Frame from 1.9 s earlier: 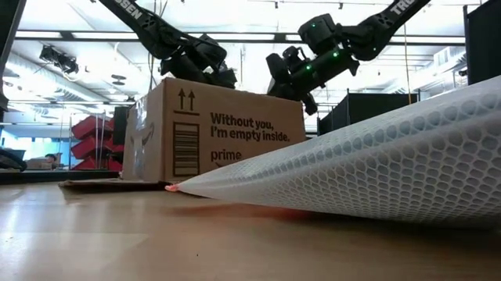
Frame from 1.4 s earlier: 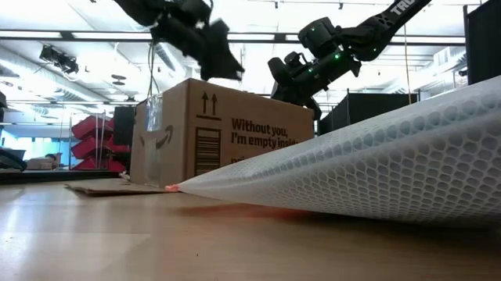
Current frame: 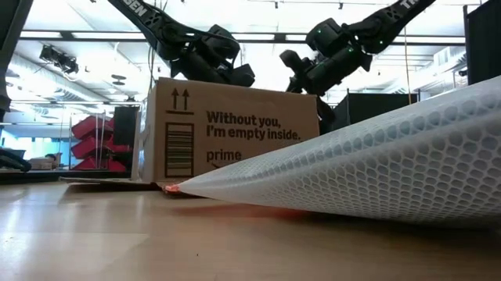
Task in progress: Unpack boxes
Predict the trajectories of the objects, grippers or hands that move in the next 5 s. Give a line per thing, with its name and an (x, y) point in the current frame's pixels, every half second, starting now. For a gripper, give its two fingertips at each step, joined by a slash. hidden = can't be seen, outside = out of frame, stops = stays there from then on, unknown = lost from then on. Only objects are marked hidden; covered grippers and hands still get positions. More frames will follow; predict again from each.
brown Prime cardboard box: (224, 136) (228, 138) (234, 140) (243, 141) (245, 142) (238, 142) (235, 142) stops
gray box cutter: hidden hidden hidden hidden (313, 94) (305, 92) (306, 90) (315, 76) (310, 49) (300, 70) (297, 88)
robot's left gripper: (253, 137)/(259, 134) (249, 116)/(255, 112) (264, 84)/(269, 79) (278, 122)/(287, 117) (273, 121)/(282, 116) (264, 111)/(272, 106) (261, 112)/(269, 108) (257, 111)/(265, 107) (231, 84)/(236, 80) (213, 118)/(217, 118) (188, 121)/(190, 120)
robot's right gripper: (278, 111)/(280, 113) (282, 113)/(284, 116) (283, 113)/(285, 115) (298, 109)/(300, 112) (306, 101)/(308, 105) (298, 100)/(300, 103) (299, 101)/(300, 105) (314, 83)/(315, 87) (300, 56)/(301, 60) (298, 79)/(299, 84) (285, 118)/(287, 120)

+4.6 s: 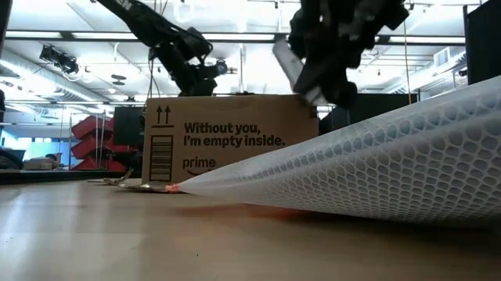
brown Prime cardboard box: (230, 141) (232, 141) (234, 140) (237, 139) (239, 138) (221, 136) (225, 127) (242, 130) (255, 133) (252, 134) (237, 130)
white bubble mailer: (395, 165) (395, 165) (395, 165) (395, 165) (399, 162) (402, 158) (402, 159) (411, 153) (417, 148) stops
gray box cutter: (298, 74) (298, 86) (303, 77) (307, 68) (330, 92) (307, 89) (268, 75) (292, 66) (315, 53) (328, 54) (316, 90)
robot's left gripper: (213, 118)/(217, 119) (180, 120)/(182, 118) (156, 90)/(158, 84) (175, 106)/(178, 104) (165, 138)/(164, 133) (133, 125)/(131, 117) (153, 108)/(156, 92) (214, 80)/(217, 62) (205, 73)/(202, 64) (192, 113)/(193, 108) (150, 153)/(150, 147)
robot's right gripper: (297, 95)/(298, 99) (286, 120)/(288, 122) (282, 95)/(283, 96) (298, 90)/(300, 93) (328, 112)/(332, 114) (305, 117)/(307, 119) (262, 111)/(263, 112) (300, 63)/(300, 64) (313, 86)/(315, 87) (340, 94)/(343, 96) (312, 111)/(315, 113)

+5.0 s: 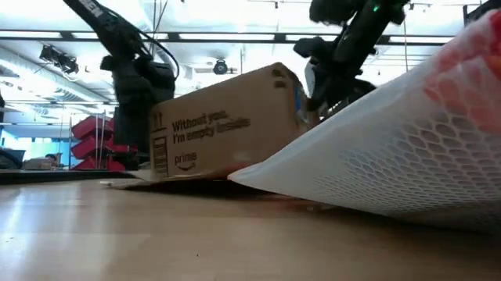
brown Prime cardboard box: (236, 130) (233, 138) (233, 141) (233, 142) (237, 142) (239, 142) (239, 142) (239, 141) (236, 141) (231, 141) (225, 141)
gray box cutter: (315, 92) (321, 93) (318, 58) (310, 61) (320, 54) hidden hidden hidden hidden hidden hidden
robot's left gripper: (147, 154)/(146, 147) (163, 105)/(162, 99) (240, 90)/(241, 88) (221, 126)/(221, 126) (187, 117)/(187, 117) (238, 99)/(238, 99) (281, 110)/(281, 110) (279, 125)/(279, 125) (276, 99)/(275, 99) (283, 105)/(283, 105) (284, 125)/(284, 125)
robot's right gripper: (311, 112)/(314, 113) (321, 118)/(323, 119) (311, 82)/(313, 84) (295, 86)/(298, 89) (310, 90)/(312, 91) (317, 72)/(320, 74) (312, 87)/(315, 89) (303, 99)/(306, 101) (299, 103)/(302, 106) (299, 103)/(301, 105) (303, 105)/(306, 107)

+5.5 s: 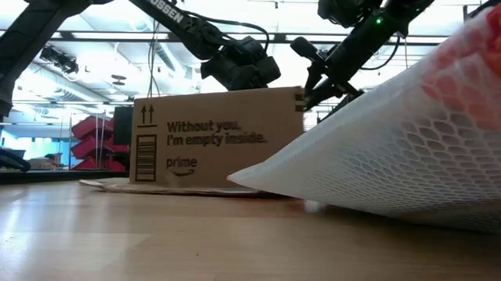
brown Prime cardboard box: (218, 140) (219, 140) (219, 140) (219, 139) (222, 139) (223, 139) (222, 139) (223, 135) (223, 131) (224, 142) (224, 134)
gray box cutter: hidden hidden hidden hidden hidden hidden hidden hidden hidden (313, 81) (317, 69)
robot's left gripper: (283, 127)/(283, 127) (263, 103)/(263, 103) (265, 76)/(265, 76) (291, 112)/(291, 112) (294, 116)/(294, 116) (292, 122)/(292, 122) (279, 124)/(279, 124) (272, 124)/(272, 124) (250, 105)/(250, 105) (237, 123)/(237, 123) (240, 102)/(240, 102)
robot's right gripper: (298, 106)/(300, 109) (297, 108)/(300, 111) (296, 108)/(299, 111) (297, 105)/(300, 108) (296, 105)/(299, 108) (295, 106)/(298, 109) (296, 105)/(298, 108) (295, 99)/(297, 103) (296, 98)/(298, 102) (303, 91)/(305, 95) (307, 80)/(309, 84)

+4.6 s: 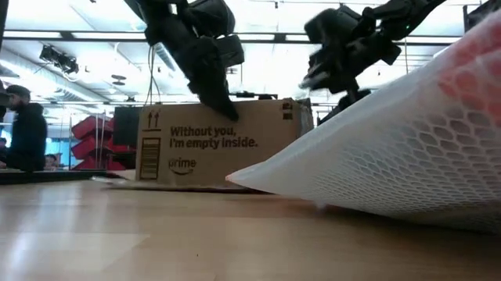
brown Prime cardboard box: (224, 144) (225, 131) (227, 141) (227, 141) (227, 141) (227, 141) (230, 140) (246, 133) (249, 110) (270, 98) (281, 88)
gray box cutter: (313, 81) (319, 66) hidden hidden hidden hidden hidden hidden hidden hidden hidden
robot's left gripper: (236, 130)/(236, 130) (241, 94)/(241, 94) (221, 68)/(221, 68) (196, 81)/(197, 80) (180, 105)/(184, 99) (171, 109)/(182, 98) (171, 116)/(185, 103) (182, 108)/(193, 93) (198, 78)/(207, 62) (196, 69)/(204, 52) (206, 50)/(213, 32)
robot's right gripper: (307, 82)/(309, 87) (308, 79)/(310, 83) (408, 133)/(411, 134) (447, 173)/(453, 175) (453, 175)/(459, 178) (396, 134)/(410, 149) (347, 101)/(363, 126) (322, 75)/(332, 105) (301, 42)/(309, 71) (292, 16)/(292, 17) outside

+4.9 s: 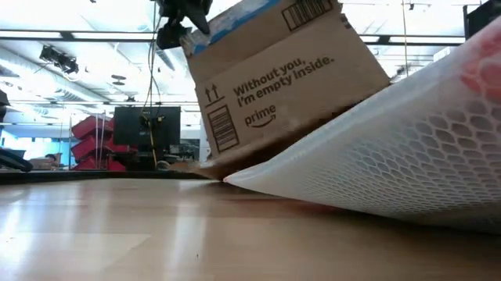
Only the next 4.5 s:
brown Prime cardboard box: (283, 90) (269, 83) (245, 92) (226, 117) (210, 116) (206, 117) (204, 122) (206, 128) (226, 104) (253, 107)
robot's left gripper: (202, 52)/(209, 35) (225, 26)/(230, 10) (215, 21)/(218, 4) (210, 43)/(213, 29) (194, 85)/(196, 73) (203, 87)/(206, 77) (216, 87)/(218, 77) (215, 98)/(220, 89) (215, 71)/(227, 67) (216, 99)/(226, 100)
robot's right gripper: outside (295, 4)/(295, 4) (289, 44)/(289, 43) (281, 64)/(280, 64) (267, 48)/(266, 49) (263, 11)/(265, 19) (262, 95)/(263, 92) (264, 105)/(264, 103) (287, 65)/(287, 65) (306, 83)/(306, 83)

